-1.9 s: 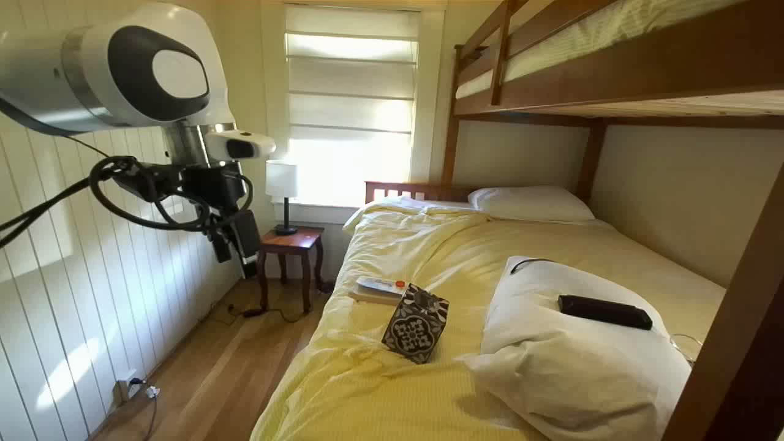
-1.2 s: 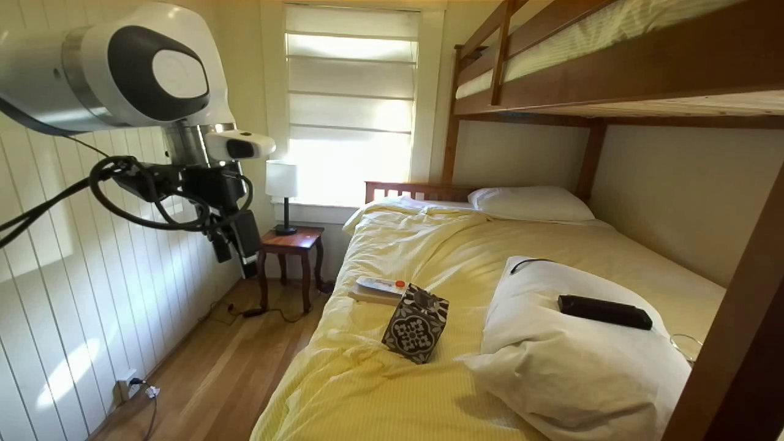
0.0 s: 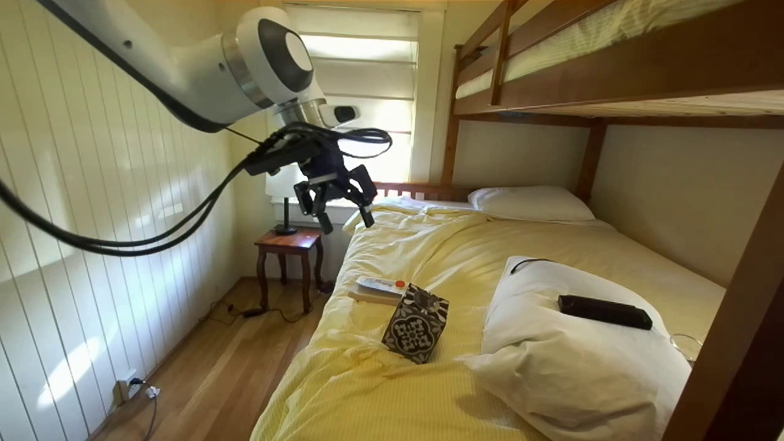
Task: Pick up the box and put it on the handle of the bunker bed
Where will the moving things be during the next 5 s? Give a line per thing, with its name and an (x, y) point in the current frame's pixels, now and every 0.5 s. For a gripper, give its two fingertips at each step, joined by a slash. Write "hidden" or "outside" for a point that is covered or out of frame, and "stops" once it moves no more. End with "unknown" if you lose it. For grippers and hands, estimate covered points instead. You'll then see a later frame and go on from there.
patterned tissue box: (415, 323) (415, 323) (415, 323) (415, 323) (415, 323) (415, 323) (415, 323) (415, 323) (420, 323) (412, 310) (400, 310)
gripper: (372, 225)/(334, 232) (389, 238)/(353, 241) (390, 241)/(356, 243) (403, 266)/(371, 267) (421, 281)/(389, 276) (420, 292)/(388, 284) (420, 294)/(387, 286) (423, 308)/(391, 300) (417, 309)/(401, 306) (403, 284)/(401, 283) (376, 292)/(373, 291)

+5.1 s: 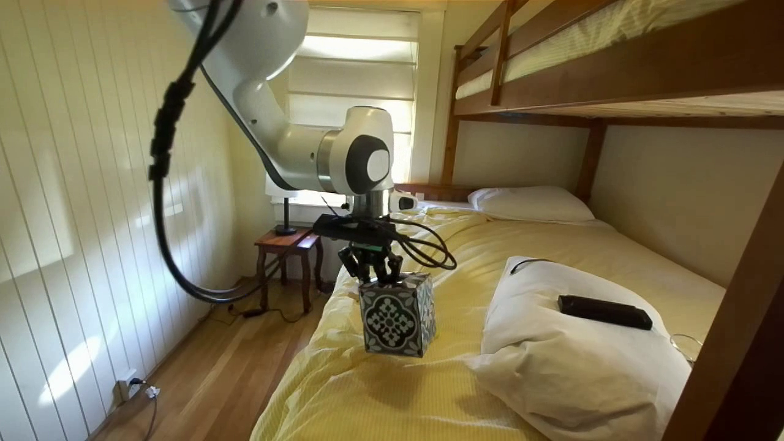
patterned tissue box: (397, 315) (395, 359) (441, 385) (500, 390) (524, 405) (547, 421) (585, 431) (592, 429) (590, 432) (595, 436) (610, 440)
gripper: (373, 296)/(371, 295) (367, 326)/(364, 325) (415, 342)/(412, 340) (471, 337)/(469, 334) (485, 331)/(483, 327) (523, 358)/(521, 354) (569, 382)/(567, 377) (576, 375)/(574, 371) (568, 378)/(566, 373) (573, 387)/(571, 382) (587, 397)/(584, 392)

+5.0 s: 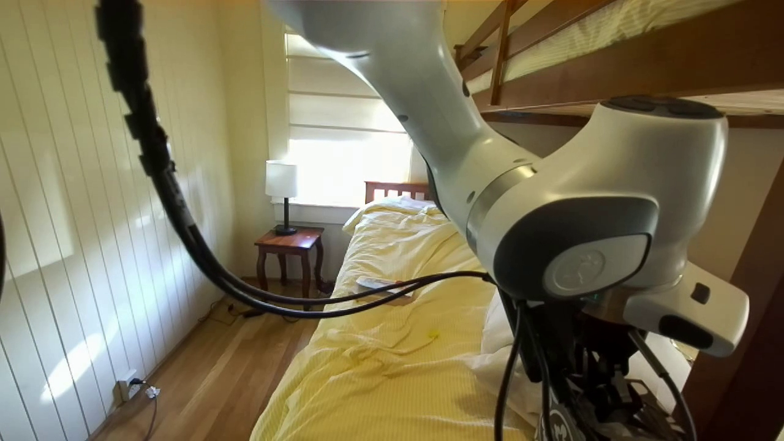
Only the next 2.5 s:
gripper: (587, 397)/(584, 392) (599, 396)/(597, 391) (600, 395)/(598, 390) (608, 402)/(596, 378) (623, 415)/(592, 360) (635, 370)/(602, 313)

